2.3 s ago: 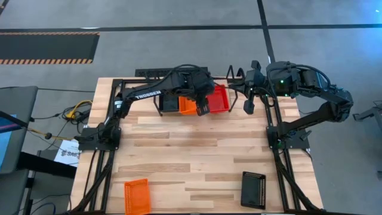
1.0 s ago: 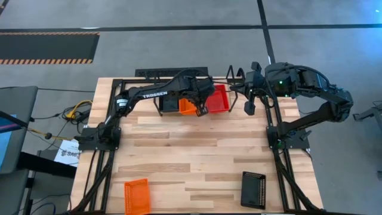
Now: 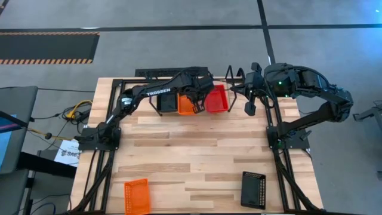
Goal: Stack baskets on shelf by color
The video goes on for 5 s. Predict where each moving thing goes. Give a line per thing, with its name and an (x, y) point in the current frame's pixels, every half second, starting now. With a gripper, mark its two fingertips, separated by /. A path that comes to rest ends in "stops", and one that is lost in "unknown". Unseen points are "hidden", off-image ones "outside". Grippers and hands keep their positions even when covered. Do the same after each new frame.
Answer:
robot's left gripper: (198, 97)/(198, 97) (194, 99)/(194, 99) (196, 93)/(196, 93) (198, 89)/(198, 89) (196, 85)/(196, 85) (193, 96)/(193, 96) (183, 113)/(183, 113) (181, 118)/(181, 118) (181, 118)/(181, 118) (182, 118)/(182, 118) (182, 122)/(182, 122)
robot's right gripper: (231, 90)/(231, 90) (232, 91)/(232, 91) (231, 91)/(231, 91) (231, 91)/(231, 91) (231, 91)/(231, 91) (234, 95)/(234, 94) (220, 123)/(220, 123) (214, 134)/(214, 134) (212, 127)/(212, 127) (213, 117)/(213, 117) (212, 113)/(212, 113)

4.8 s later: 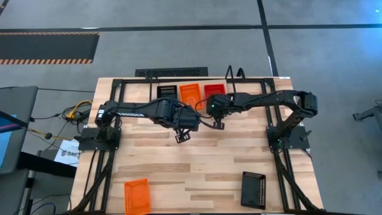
black plastic basket: (254, 191) (254, 191) (254, 191) (254, 191) (254, 191) (254, 191) (253, 191) (249, 191) (232, 176) (218, 154) (212, 138)
robot's left gripper: (182, 120)/(182, 120) (182, 123)/(182, 123) (182, 121)/(182, 121) (189, 125)/(189, 125) (195, 128)/(195, 128) (197, 124)/(197, 124) (197, 124)/(197, 124) (196, 124)/(196, 124) (196, 124)/(196, 124) (195, 124)/(195, 124) (191, 125)/(191, 125)
robot's right gripper: (212, 114)/(212, 114) (213, 112)/(213, 112) (230, 121)/(230, 121) (249, 151)/(249, 151) (264, 183)/(266, 183) (263, 186)/(272, 185) (260, 188)/(268, 187) (257, 189)/(261, 189) (237, 173)/(238, 173) (223, 142)/(223, 142) (217, 132)/(218, 132)

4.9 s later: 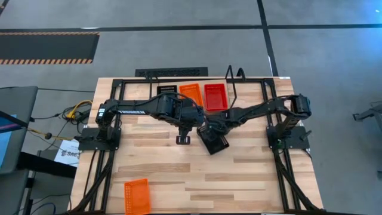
black plastic basket: (213, 138) (211, 138) (211, 138) (210, 138) (210, 137) (210, 137) (210, 137) (210, 137) (210, 137) (206, 136) (196, 125)
robot's left gripper: (192, 125)/(192, 125) (191, 125)/(191, 125) (190, 128)/(190, 128) (184, 133)/(184, 133) (199, 140)/(199, 140) (205, 140)/(203, 143) (205, 143)/(202, 147) (206, 142)/(203, 145) (205, 141)/(203, 145) (199, 144)/(199, 145) (194, 134)/(194, 134)
robot's right gripper: (218, 132)/(218, 132) (215, 133)/(219, 131) (208, 122)/(213, 117) (231, 112)/(236, 106) (250, 98)/(256, 96) (252, 96)/(257, 93) (243, 98)/(247, 93) (245, 94)/(249, 90) (249, 85)/(251, 81) (253, 80)/(255, 76) (255, 80)/(256, 76)

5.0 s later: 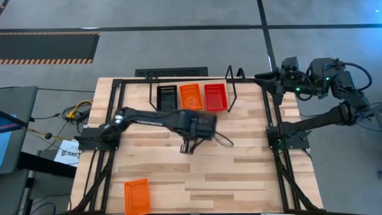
black plastic basket: (196, 125) (187, 115) (178, 105) (171, 97) (169, 96) (168, 96) (169, 97) (169, 98) stops
robot's left gripper: (194, 134)/(194, 134) (187, 116)/(187, 116) (183, 110)/(183, 110) (182, 105)/(182, 105) (179, 100)/(179, 100) (180, 95)/(180, 95) (178, 99)/(178, 99) (179, 105)/(179, 105) (180, 102)/(182, 102) (185, 97)/(192, 98) (180, 128)/(188, 129)
robot's right gripper: (255, 80)/(256, 76) (255, 81)/(256, 76) (254, 81)/(256, 76) (268, 64)/(272, 59) (301, 54)/(307, 50) (322, 55)/(327, 52) stops

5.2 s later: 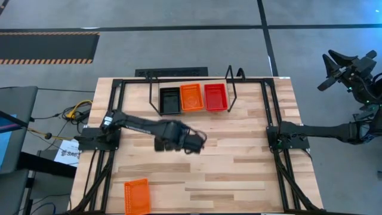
orange plastic basket: (137, 197) (137, 197) (137, 197) (143, 196) (148, 195) (158, 188) (182, 134) (184, 98) (188, 91) (190, 95) (190, 96)
robot's left gripper: (177, 144)/(186, 144) (159, 184)/(167, 181) (150, 192)/(158, 190) (148, 198)/(155, 196) (151, 198)/(158, 197) (168, 187)/(169, 187) (198, 133)/(198, 133) (195, 88)/(195, 88) (200, 90)/(200, 90) (202, 95)/(202, 95) (202, 95)/(202, 95)

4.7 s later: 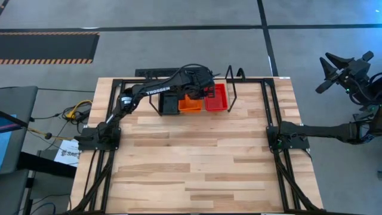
robot's left gripper: (201, 96)/(201, 96) (202, 95)/(202, 95) (202, 95)/(203, 95) (196, 95)/(196, 95) (196, 94)/(196, 94) (194, 93)/(196, 93) (196, 94)/(200, 94) (196, 87)/(197, 87) (197, 90)/(197, 90) stops

